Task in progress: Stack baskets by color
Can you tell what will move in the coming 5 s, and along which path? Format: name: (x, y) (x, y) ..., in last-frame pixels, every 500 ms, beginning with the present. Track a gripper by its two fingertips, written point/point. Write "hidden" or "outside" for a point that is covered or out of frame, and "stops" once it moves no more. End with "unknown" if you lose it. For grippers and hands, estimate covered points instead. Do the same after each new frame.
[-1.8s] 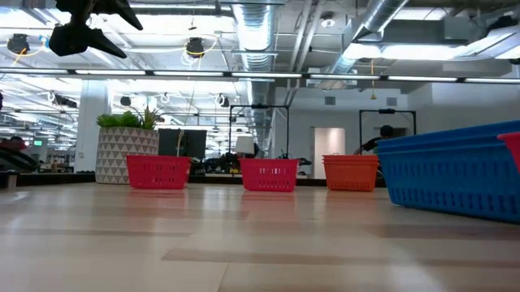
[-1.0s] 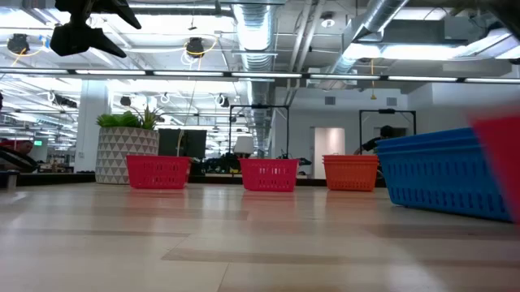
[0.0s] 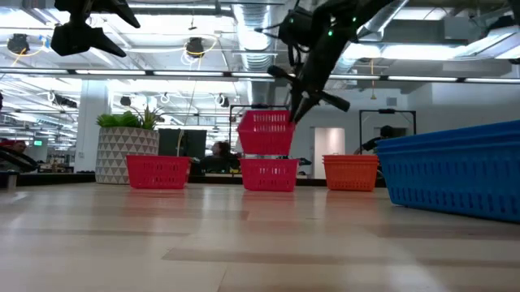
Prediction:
red plastic basket: (266, 132) (268, 145) (270, 158) (271, 170) (271, 170) (271, 170) (271, 170) (271, 170) (271, 170) stops
red plastic basket: (158, 172) (158, 172) (158, 172) (158, 172) (158, 172) (158, 172) (162, 169) (177, 159) (224, 137) (240, 136) (257, 136)
robot's right gripper: (287, 121)/(287, 122) (294, 139)/(297, 140) (292, 140)/(303, 144) (238, 84)/(252, 98) (186, 117)/(201, 129) (178, 148)/(196, 159) (187, 155)/(189, 156) (194, 132)/(194, 132) (245, 93)/(245, 94) (283, 68)/(283, 68) (280, 107)/(280, 107)

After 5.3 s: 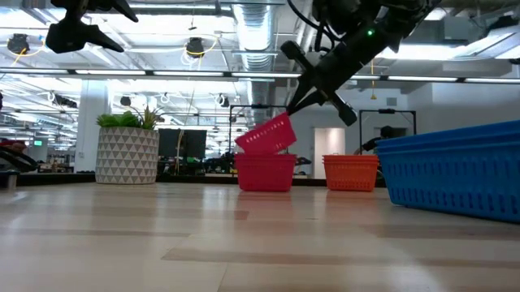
red plastic basket: (266, 170) (267, 171) (267, 171) (263, 171) (253, 171) stops
red plastic basket: (266, 135) (269, 143) (271, 146) (265, 152) (254, 165) stops
red plastic basket: (265, 175) (267, 175) (267, 175) (263, 175) (253, 175) stops
robot's left gripper: (123, 50)/(136, 24) (123, 51)/(136, 24) (123, 51)/(136, 25) (123, 51)/(137, 26) (130, 45)/(141, 18) (148, 17)/outside (141, 10)/outside (131, 50)/(119, 21) (135, 73)/(118, 45) stops
robot's right gripper: (285, 111)/(285, 111) (290, 122)/(293, 124) (289, 101)/(306, 114) (277, 135)/(292, 144) (281, 70)/(293, 83) outside outside/(366, 19) (389, 37)/(383, 56) (399, 38)/(390, 56) (394, 72)/(388, 85) (417, 34)/(408, 49)

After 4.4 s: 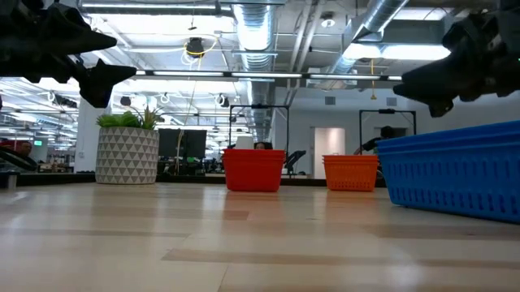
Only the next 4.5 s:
robot's right gripper: (399, 78)/(392, 91) (418, 16)/(408, 32) (410, 71)/(403, 83) stops

